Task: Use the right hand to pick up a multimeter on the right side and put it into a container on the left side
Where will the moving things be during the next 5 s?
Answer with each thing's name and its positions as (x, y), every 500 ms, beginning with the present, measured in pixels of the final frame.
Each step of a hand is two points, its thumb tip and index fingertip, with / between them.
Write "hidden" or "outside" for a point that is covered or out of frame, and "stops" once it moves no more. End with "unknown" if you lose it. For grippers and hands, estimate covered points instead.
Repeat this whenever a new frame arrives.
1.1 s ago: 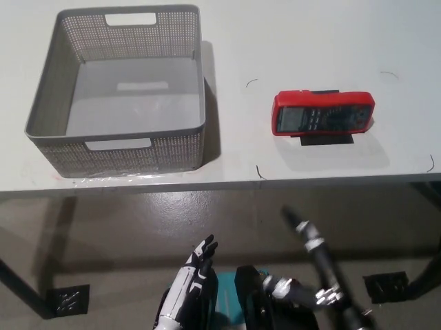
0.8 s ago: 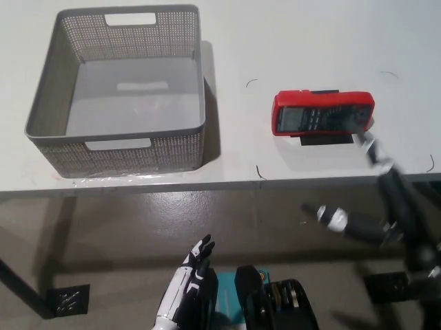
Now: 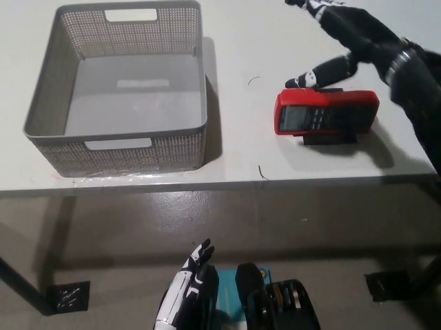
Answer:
red multimeter: (324, 112) (324, 112) (324, 112) (324, 112) (322, 111) (326, 105) (341, 95) (331, 87) (255, 64) (186, 18) (149, 46)
left robot hand: (206, 265)/(209, 239) (207, 265)/(211, 239) (208, 265)/(212, 240) (209, 266)/(211, 241) (209, 267)/(213, 242) (211, 268)/(214, 243) (214, 271)/(217, 246) (214, 284)/(218, 260) (216, 287)/(220, 262) (217, 288)/(221, 263) (220, 292)/(224, 266)
right robot hand: (286, 85)/(287, 1) (302, 92)/(299, 34) (308, 105)/(304, 51) (319, 122)/(317, 71) (329, 138)/(331, 93) (331, 125)/(336, 92) (332, 111)/(349, 89) (323, 92)/(341, 84) (252, 60)/(265, 58) (186, 9)/(199, 13) (148, 49)/(165, 48)

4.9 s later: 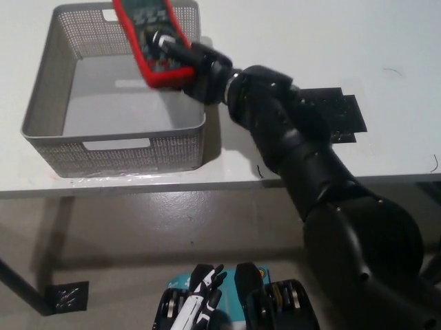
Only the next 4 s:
red multimeter: (154, 39) (131, 78) (102, 104) stops
left robot hand: (219, 291)/(223, 265) (225, 295)/(228, 269) (229, 300)/(232, 272) (231, 302)/(234, 274) (228, 301)/(230, 274) (219, 290)/(223, 259) (202, 265)/(212, 225) (193, 240)/(207, 195) (194, 227)/(207, 185)
right robot hand: (153, 38)/(170, 41) (127, 95)/(148, 73) (106, 73)/(132, 32) (99, 15)/(130, 0) outside (249, 126)/(278, 54) (253, 271)/(279, 181) (250, 291)/(269, 214) (253, 282)/(273, 209)

